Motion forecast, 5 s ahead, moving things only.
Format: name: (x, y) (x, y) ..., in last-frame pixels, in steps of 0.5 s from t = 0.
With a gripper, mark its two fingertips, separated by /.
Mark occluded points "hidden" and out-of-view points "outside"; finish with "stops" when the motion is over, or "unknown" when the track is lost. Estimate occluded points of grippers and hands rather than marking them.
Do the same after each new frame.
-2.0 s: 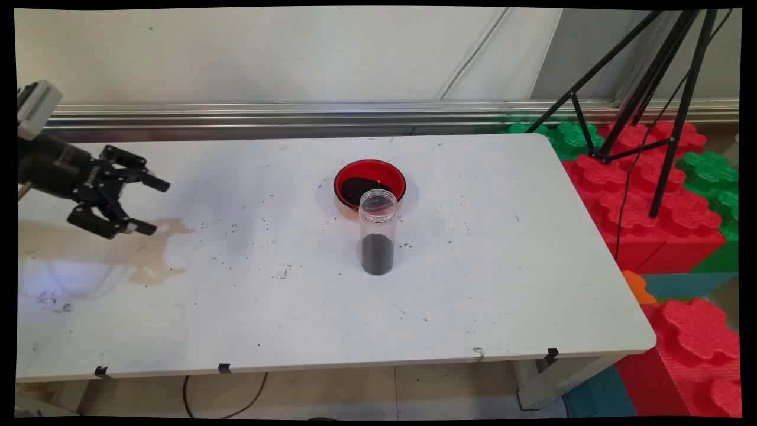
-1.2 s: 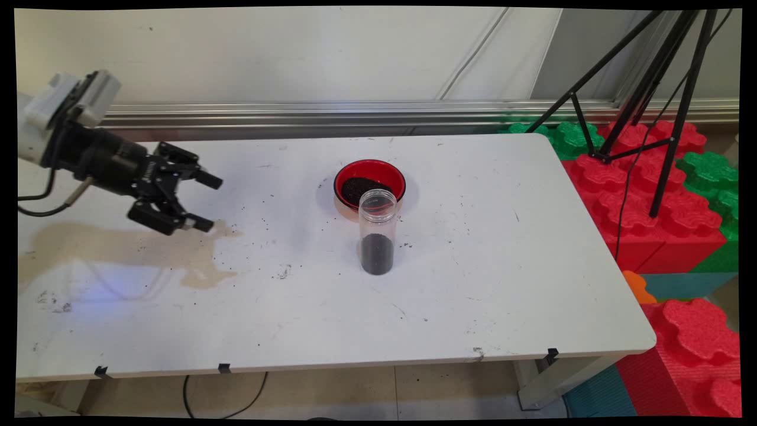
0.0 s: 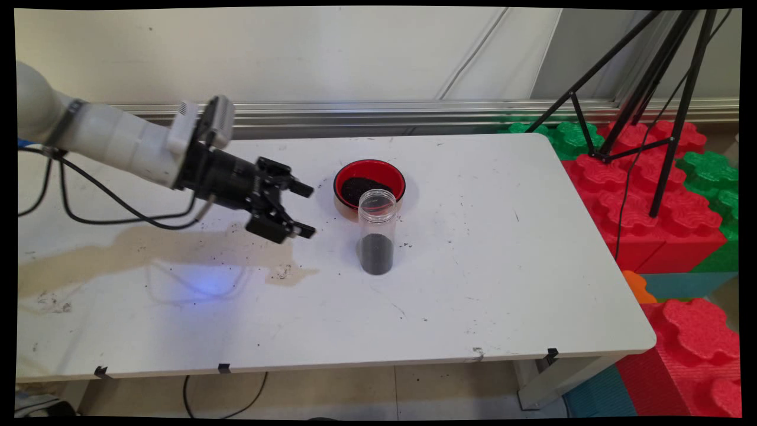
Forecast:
clear plastic jar: (377, 233) (377, 233) (377, 233) (377, 233) (377, 233) (377, 233) (378, 232) (379, 230) (377, 221) (374, 214) (371, 206)
black two-finger gripper: (312, 193)/(313, 233) (337, 199)/(342, 240) (355, 208)/(362, 248) (370, 215)/(376, 254) (381, 214)/(389, 253) (385, 215)/(393, 254) (387, 216)/(394, 250) (389, 216)/(396, 244) (388, 207)/(395, 233) (385, 203)/(392, 226) (382, 198)/(389, 215)

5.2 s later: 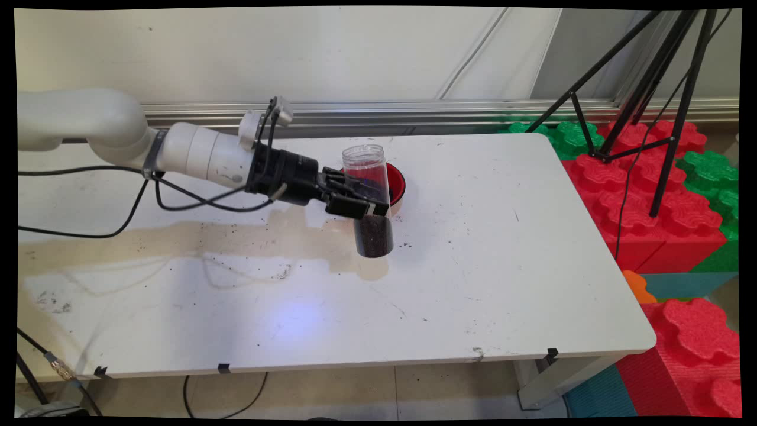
clear plastic jar: (369, 202) (366, 189) (363, 176) (358, 171) (358, 171) (360, 173) (365, 176) (370, 176) (373, 174) (376, 170) (377, 167)
black two-finger gripper: (381, 195)/(388, 211) (379, 187)/(385, 192) (378, 178)/(382, 174) (372, 177)/(377, 166) (368, 181)/(377, 163) (365, 186)/(379, 162) (364, 192)/(384, 161) (363, 195)/(387, 159) (364, 194)/(390, 155) (365, 190)/(391, 150) (365, 186)/(392, 146)

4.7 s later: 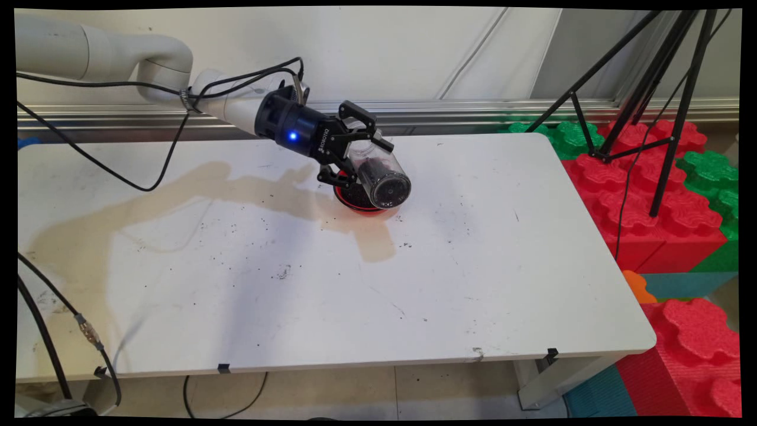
clear plastic jar: (377, 169) (377, 165) (377, 161) (381, 157) (383, 153) (384, 152) (384, 151) (384, 152) (382, 158) (377, 165) (373, 167)
black two-finger gripper: (365, 188)/(392, 148) (365, 186)/(392, 145) (365, 183)/(392, 141) (368, 179)/(393, 136) (370, 177)/(395, 134) (371, 175)/(396, 133) (372, 175)/(397, 133) (373, 176)/(397, 133) (370, 179)/(395, 138) (368, 184)/(393, 145) (369, 183)/(391, 151)

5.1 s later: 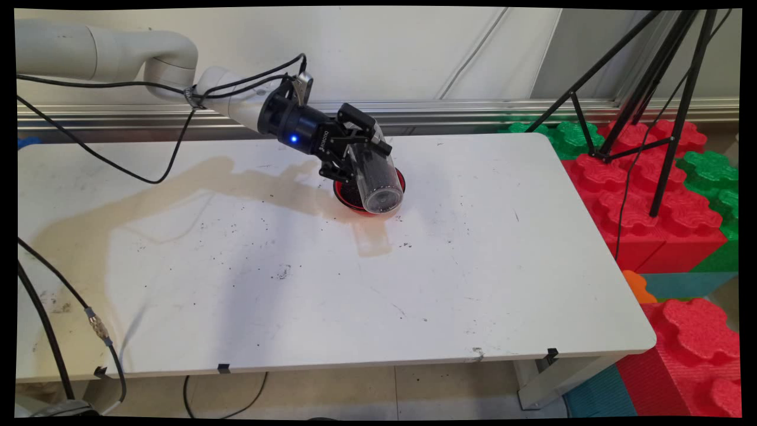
clear plastic jar: (373, 167) (371, 165) (369, 161) (366, 157) (366, 152) (369, 149) (370, 156) (370, 172) (369, 195) (367, 216) (363, 231)
black two-finger gripper: (369, 182)/(390, 151) (371, 178)/(388, 155) (374, 171)/(386, 155) (376, 164)/(383, 154) (379, 156)/(384, 152) (382, 146)/(387, 153) (383, 148)/(387, 166) (383, 162)/(386, 189) (380, 182)/(384, 214) (377, 202)/(381, 237) (374, 215)/(376, 250)

